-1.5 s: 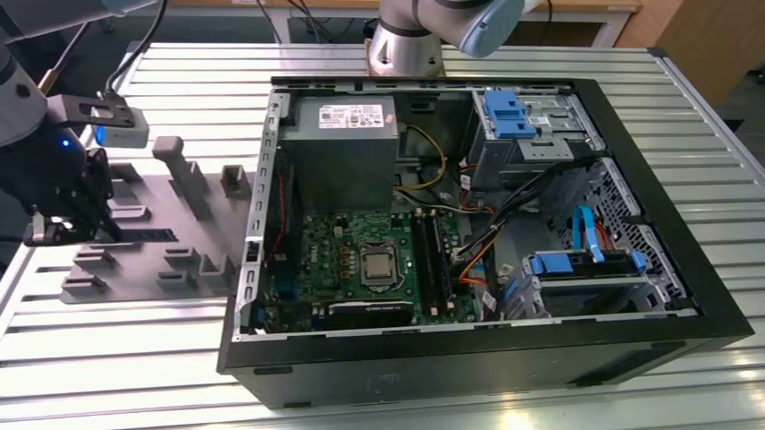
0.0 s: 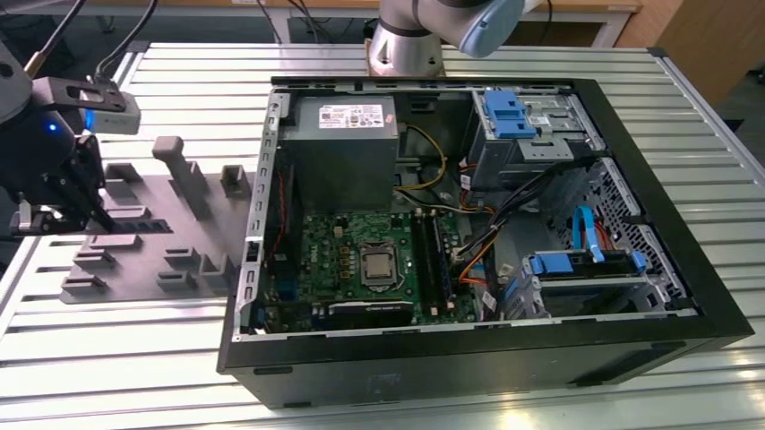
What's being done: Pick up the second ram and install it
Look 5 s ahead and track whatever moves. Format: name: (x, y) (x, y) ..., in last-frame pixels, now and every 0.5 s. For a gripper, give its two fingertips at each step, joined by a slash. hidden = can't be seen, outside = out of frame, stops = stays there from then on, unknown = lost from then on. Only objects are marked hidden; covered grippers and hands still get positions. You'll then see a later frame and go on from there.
RAM stick: (111, 227) (109, 224) (106, 221) (104, 218) (101, 216) (97, 211) (93, 207) (89, 204) (87, 201) (84, 197) (80, 194)
gripper: (107, 231)/(106, 234) (106, 230)/(105, 233) (104, 228)/(103, 231) (101, 224)/(100, 228) (98, 221)/(97, 224) (95, 217)/(93, 220) (91, 213)/(90, 216) (88, 209)/(86, 212) (85, 206)/(84, 209) (83, 203)/(81, 207) (80, 201)/(79, 204)

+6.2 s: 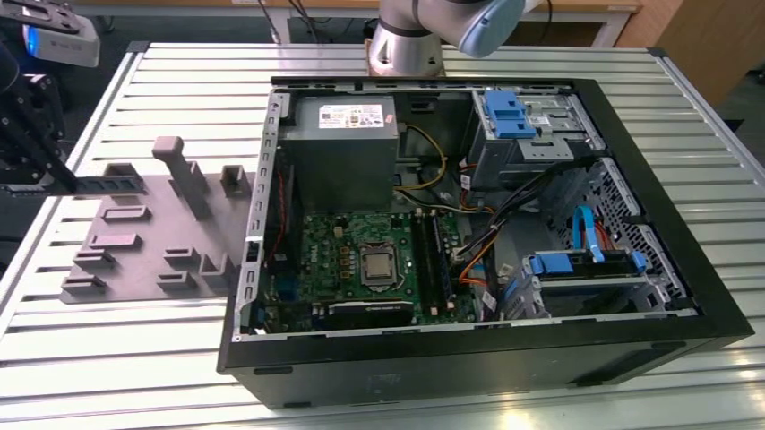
RAM stick: (72, 186) (68, 181) (63, 176) (59, 172) (53, 167) (45, 162) (40, 157) (35, 151) (29, 142) stops
gripper: (73, 193)/(72, 196) (69, 188)/(67, 191) (65, 183)/(63, 186) (61, 179)/(59, 182) (58, 175)/(56, 178) (55, 171)/(53, 174) (51, 166)/(49, 169) (46, 161)/(44, 164) (38, 151)/(36, 154) stops

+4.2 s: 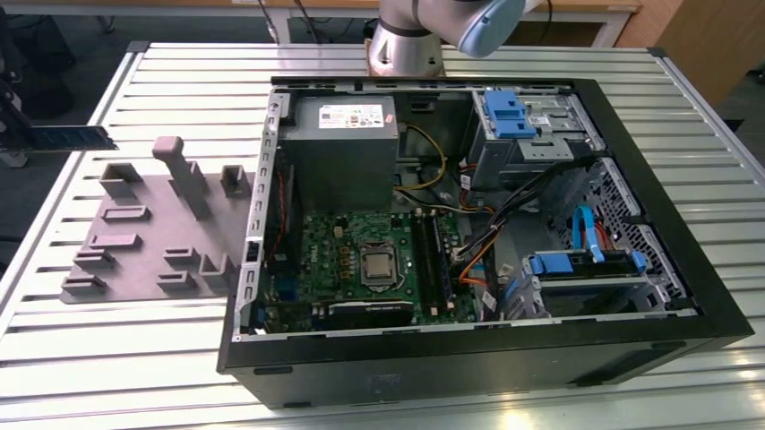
RAM stick: (26, 139) (27, 138) (27, 138) (29, 137) (33, 137) (36, 137) (39, 137) (41, 137) (44, 137) stops
gripper: (36, 149)/(34, 152) (36, 148)/(33, 151) (36, 148)/(34, 151) (41, 148)/(39, 151) (45, 148)/(43, 151) (47, 148)/(45, 151) (50, 148)/(48, 151) (53, 148)/(50, 151) (55, 148)/(53, 151) stops

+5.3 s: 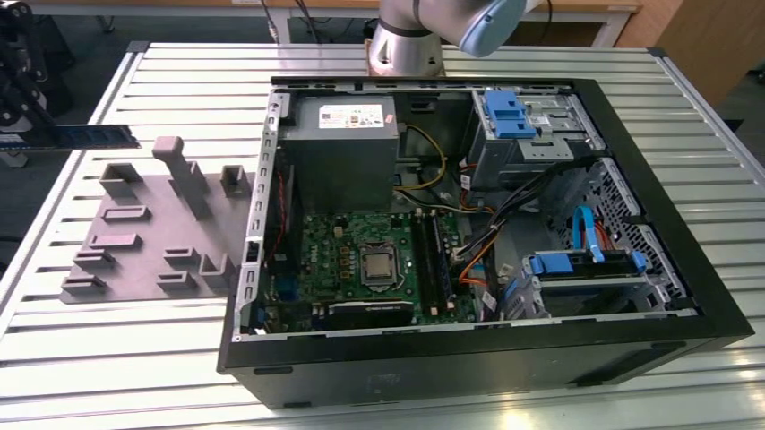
RAM stick: (49, 137) (51, 137) (54, 137) (57, 137) (60, 137) (63, 137) (66, 137) (68, 137) (70, 137) stops
gripper: (59, 148)/(57, 151) (60, 148)/(58, 151) (64, 147)/(62, 151) (67, 147)/(65, 151) (70, 147)/(68, 151) (73, 147)/(71, 151) (76, 147)/(74, 151) stops

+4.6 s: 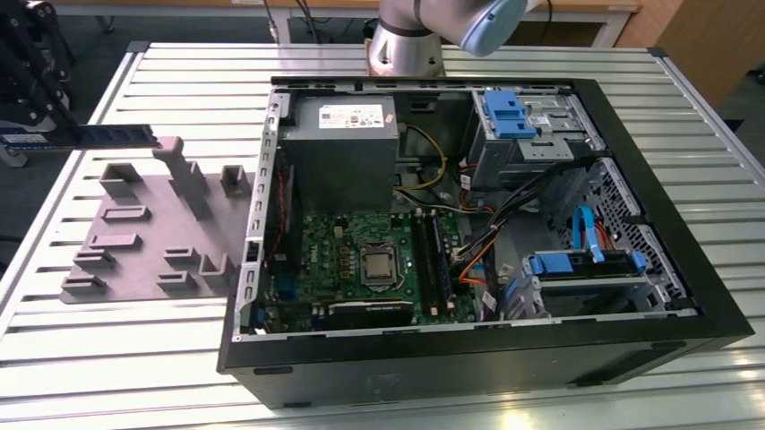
RAM stick: (73, 137) (75, 137) (77, 137) (80, 137) (82, 137) (84, 137) (86, 137) (87, 137) (90, 137) stops
gripper: (80, 147)/(78, 151) (82, 147)/(80, 151) (83, 147)/(81, 151) (86, 147)/(85, 151) (89, 147)/(88, 151) (91, 147)/(89, 151) (93, 147)/(91, 151) (95, 147)/(93, 151) stops

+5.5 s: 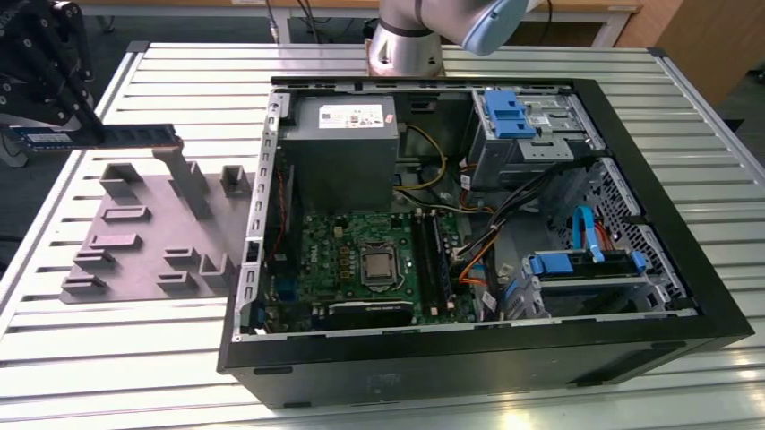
RAM stick: (96, 137) (100, 137) (104, 136) (116, 136) (127, 136) (139, 135) (151, 135) (163, 135) (176, 134) (190, 134) (203, 134)
gripper: (102, 147)/(101, 151) (105, 147)/(103, 150) (110, 147)/(108, 150) (119, 147)/(117, 150) (130, 147)/(129, 150) (142, 147)/(141, 150) (154, 147)/(153, 150) (166, 147)/(164, 150) (177, 147)/(176, 150) (190, 147)/(189, 150) (204, 146)/(203, 150)

